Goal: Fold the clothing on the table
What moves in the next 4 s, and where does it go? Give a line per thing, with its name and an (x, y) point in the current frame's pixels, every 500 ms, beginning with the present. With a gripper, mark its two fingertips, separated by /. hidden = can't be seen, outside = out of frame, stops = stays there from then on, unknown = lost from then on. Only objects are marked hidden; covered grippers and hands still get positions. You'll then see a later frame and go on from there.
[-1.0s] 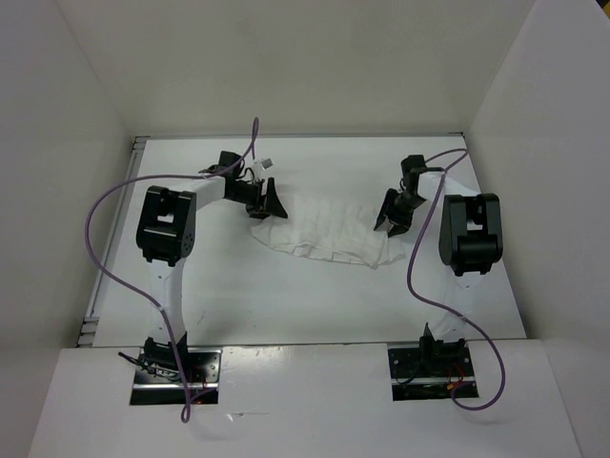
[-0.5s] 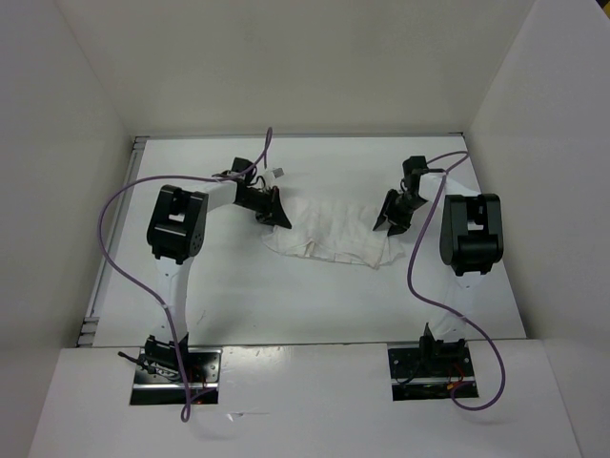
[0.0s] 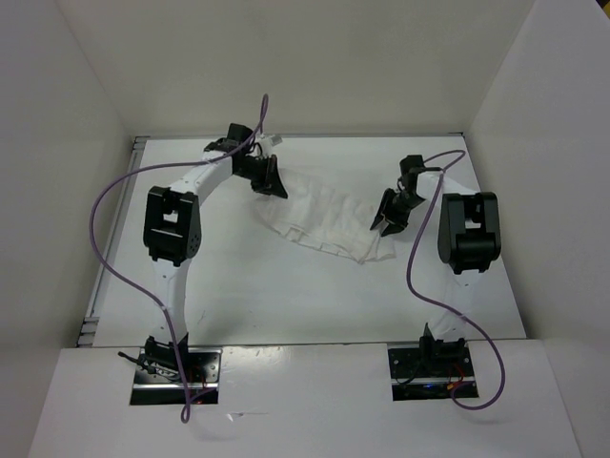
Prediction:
white pleated skirt: (324, 218) (333, 214) (335, 217) (337, 221) (344, 226) (353, 230) (356, 232) stops
robot's left gripper: (287, 197)/(287, 197) (327, 185)/(327, 185) (332, 204)/(332, 204) (350, 213)/(350, 213) (356, 223)/(370, 225) (376, 209)/(388, 211) (319, 170)/(333, 170) (293, 151)/(307, 151) (242, 172)/(261, 175)
robot's right gripper: (371, 229)/(381, 235) (361, 223)/(370, 228) (360, 223)/(369, 228) (360, 223)/(369, 228) (378, 212)/(388, 217) (399, 184)/(409, 190) (380, 220)/(387, 225) (381, 225)/(390, 230) (406, 191)/(423, 199)

